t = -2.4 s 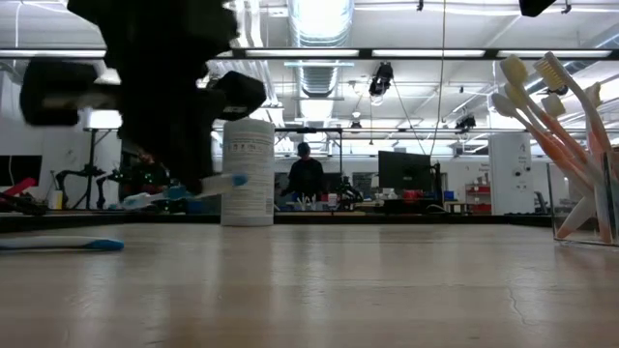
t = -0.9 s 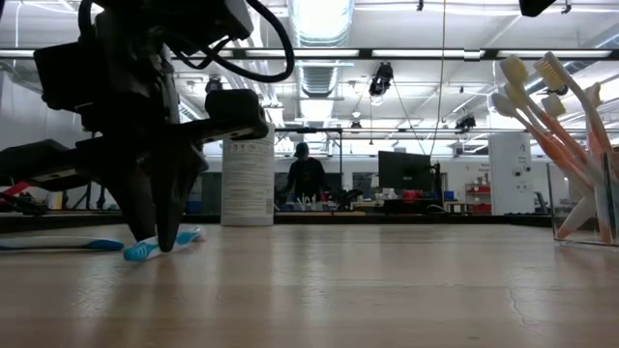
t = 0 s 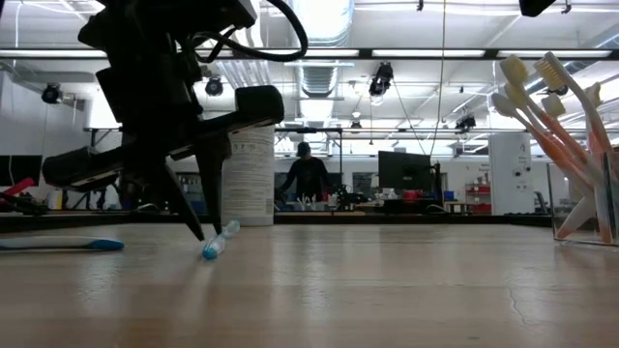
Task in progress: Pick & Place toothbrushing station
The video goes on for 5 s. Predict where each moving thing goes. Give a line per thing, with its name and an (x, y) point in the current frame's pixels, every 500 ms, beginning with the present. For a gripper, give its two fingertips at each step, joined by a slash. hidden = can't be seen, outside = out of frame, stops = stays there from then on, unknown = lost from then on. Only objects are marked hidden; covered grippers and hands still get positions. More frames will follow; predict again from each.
blue and white toothbrush: (221, 241) (221, 241) (221, 241) (221, 241) (221, 241) (221, 241) (221, 241) (216, 242) (250, 200) (297, 131) (346, 17)
robot's left gripper: (216, 233)/(202, 239) (270, 175)/(262, 181) (283, 88)/(290, 82) (270, 117)/(281, 110) (210, 178)/(239, 169) (188, 229)/(230, 219) (195, 253)/(236, 240) (201, 254)/(213, 251) (211, 246)/(215, 245) (289, 154)/(291, 153) (350, 13)/(352, 11)

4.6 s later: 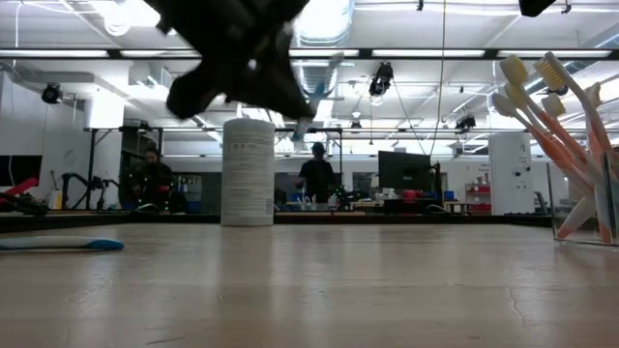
blue and white toothbrush: (317, 97) (346, 17) hidden hidden hidden hidden hidden (404, 3) stops
robot's left gripper: (303, 120)/(305, 119) outside outside outside outside outside outside outside (402, 4)/outside stops

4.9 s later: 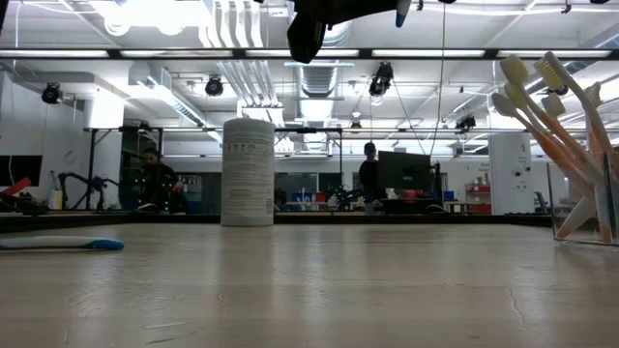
robot's left gripper: (402, 4)/outside (401, 5)/outside (399, 9)/outside (395, 17)/outside (392, 24)/outside (386, 5)/outside (367, 5)/outside (364, 11)/outside stops

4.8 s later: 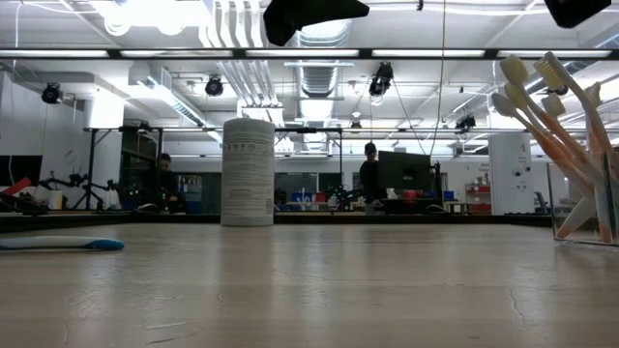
robot's right gripper: outside outside outside outside outside outside outside outside/(612, 3) outside outside outside

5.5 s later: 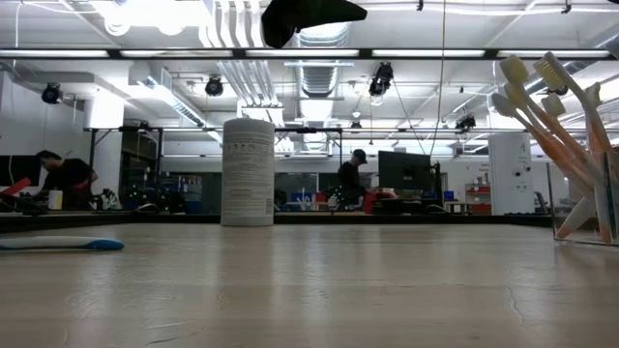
robot's left gripper: (361, 16)/outside (357, 23)/outside (243, 85)/(263, 59) (168, 97)/(187, 73) (103, 145)/(111, 128) (84, 193)/(83, 174) (90, 227)/(81, 213) (98, 231)/(85, 216) (84, 245)/(70, 232) (81, 247)/(67, 236) (75, 248)/(70, 245)

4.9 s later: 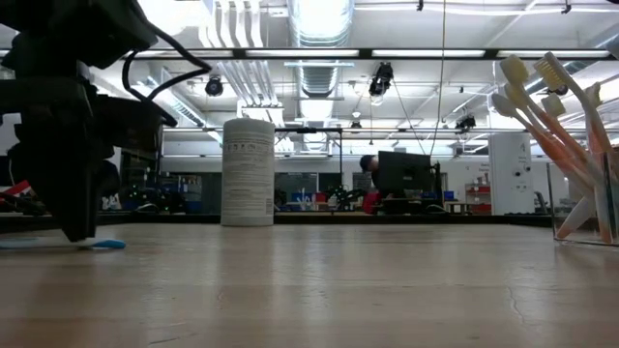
blue and white toothbrush: (58, 243) (57, 244) (55, 245) (45, 246) (46, 245) (44, 245) (41, 245) (38, 245) (51, 239) (46, 236) (31, 235)
robot's left gripper: (78, 248)/(70, 244) (74, 244)/(74, 243) (75, 243)/(74, 243) (74, 241)/(73, 241) (83, 233)/(77, 224) (34, 246)/(11, 229) (42, 258)/(7, 253) (77, 252)/(47, 254) (118, 235)/(100, 244) (116, 232)/(106, 243) (77, 240)/(69, 252)

